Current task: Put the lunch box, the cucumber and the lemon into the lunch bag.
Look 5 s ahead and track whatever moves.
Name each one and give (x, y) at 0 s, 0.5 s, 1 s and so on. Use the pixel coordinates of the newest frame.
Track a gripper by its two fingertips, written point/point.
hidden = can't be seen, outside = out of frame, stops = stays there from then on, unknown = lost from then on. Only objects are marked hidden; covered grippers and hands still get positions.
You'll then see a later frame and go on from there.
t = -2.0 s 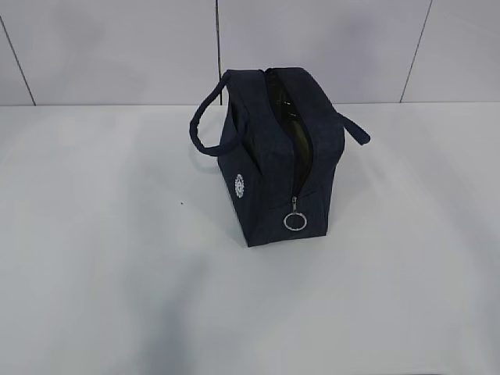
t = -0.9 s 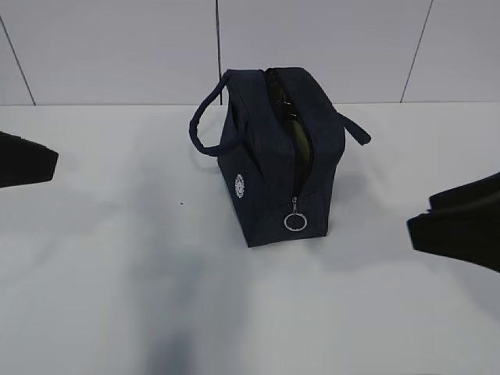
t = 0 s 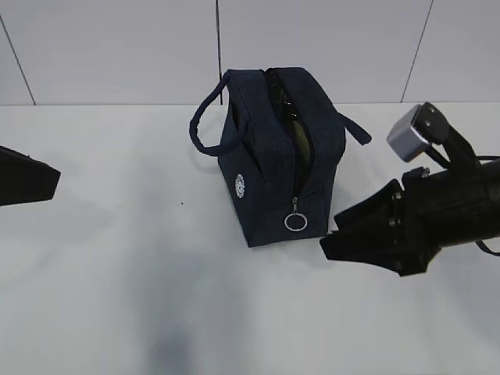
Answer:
robot's left gripper: (29, 173)/(51, 186) (48, 179)/(71, 191) (65, 175)/(87, 185) (65, 172)/(87, 182) (77, 183)/(98, 193) (79, 177)/(100, 186) stops
robot's right gripper: (325, 248)/(335, 227) (309, 210)/(318, 202) (347, 219)/(353, 216) (339, 225)/(341, 212) (318, 235)/(320, 213) (311, 237)/(315, 216) (304, 235)/(309, 214) (296, 241)/(301, 222) (294, 239)/(299, 220) (292, 234)/(298, 217) (282, 239)/(289, 222)

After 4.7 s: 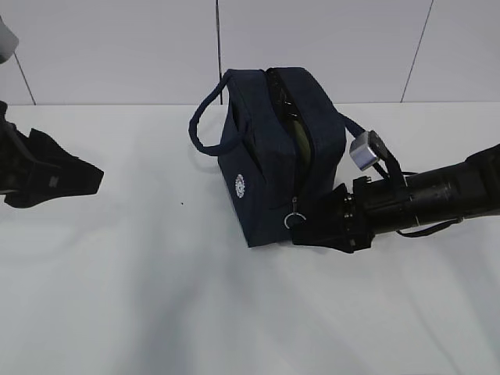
robot's left gripper: (80, 174)/(101, 183) (80, 174)/(101, 183) (80, 174)/(101, 183) (80, 174)/(101, 183) (80, 174)/(101, 182) (80, 174)/(101, 182) (80, 174)/(101, 182) (80, 173)/(101, 182) (80, 173)/(101, 182) (80, 179)/(101, 188) (105, 174)/(125, 181)
robot's right gripper: (292, 236)/(298, 218) (281, 235)/(288, 219) (284, 231)/(289, 221) (286, 230)/(290, 223) (288, 227)/(290, 223) (289, 225)/(289, 225) (288, 238)/(288, 238) (286, 236)/(286, 236) (292, 193)/(292, 193) (289, 122)/(289, 122) (292, 104)/(292, 104)

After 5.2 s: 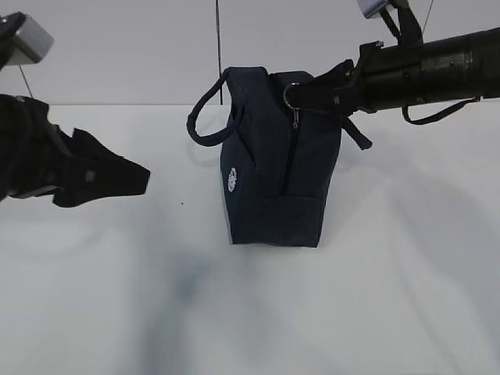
navy fabric lunch bag: (277, 156) (276, 155) (277, 155) (280, 157) (284, 167) (289, 178) (293, 188) (291, 198) (280, 206) (274, 211) (268, 210)
robot's left gripper: (134, 179)/(153, 187) (213, 198)/(240, 209) (249, 159)/(277, 164) (281, 188)/(288, 190) (288, 192)/(288, 192) (297, 209)/(297, 209) (288, 246)/(289, 246) (277, 254)/(278, 254) (258, 261)/(259, 261) (255, 264)/(255, 264) (245, 257)/(264, 274)
robot's right gripper: (291, 93)/(291, 93) (287, 84)/(287, 84) (286, 89)/(286, 89) (286, 90)/(286, 90) (291, 74)/(291, 74) (295, 66)/(295, 66) (298, 68)/(298, 68) (299, 66)/(299, 66) (289, 79)/(289, 79) (282, 94)/(282, 94) (276, 91)/(276, 91)

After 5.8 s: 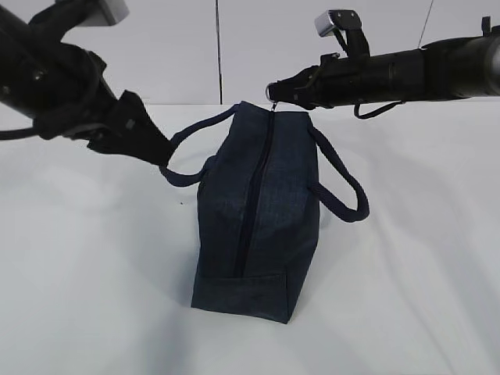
navy fabric lunch bag: (259, 209) (258, 209) (254, 209) (246, 207) (232, 190) (210, 169) (198, 159) (199, 156) (208, 174) (218, 175) (212, 175)
robot's left gripper: (151, 150)/(174, 160) (184, 92)/(209, 94) (218, 144)/(242, 148) (230, 154)/(231, 154) (226, 131)/(226, 131) (219, 106)/(219, 106) (213, 91)/(213, 91) (210, 88)/(210, 88) (219, 109)/(219, 109) (228, 111)/(228, 111) (197, 112)/(216, 113)
robot's right gripper: (272, 91)/(272, 91) (270, 91)/(270, 91) (269, 91)/(269, 91) (272, 91)/(272, 91) (276, 90)/(276, 90) (279, 91)/(279, 91) (273, 103)/(273, 103) (263, 88)/(273, 88) outside (327, 8)/(343, 10) (325, 12)/(341, 15)

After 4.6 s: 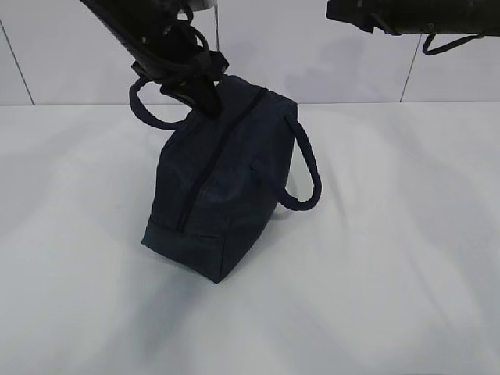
navy fabric lunch bag: (220, 174) (210, 175) stops
robot's left gripper: (223, 115)/(223, 115) (194, 112)/(214, 113) (175, 51)/(198, 51) (159, 22)/(183, 24) outside outside outside outside stops
robot's right gripper: (326, 11)/(342, 13) (325, 12)/(340, 15) outside outside outside stops

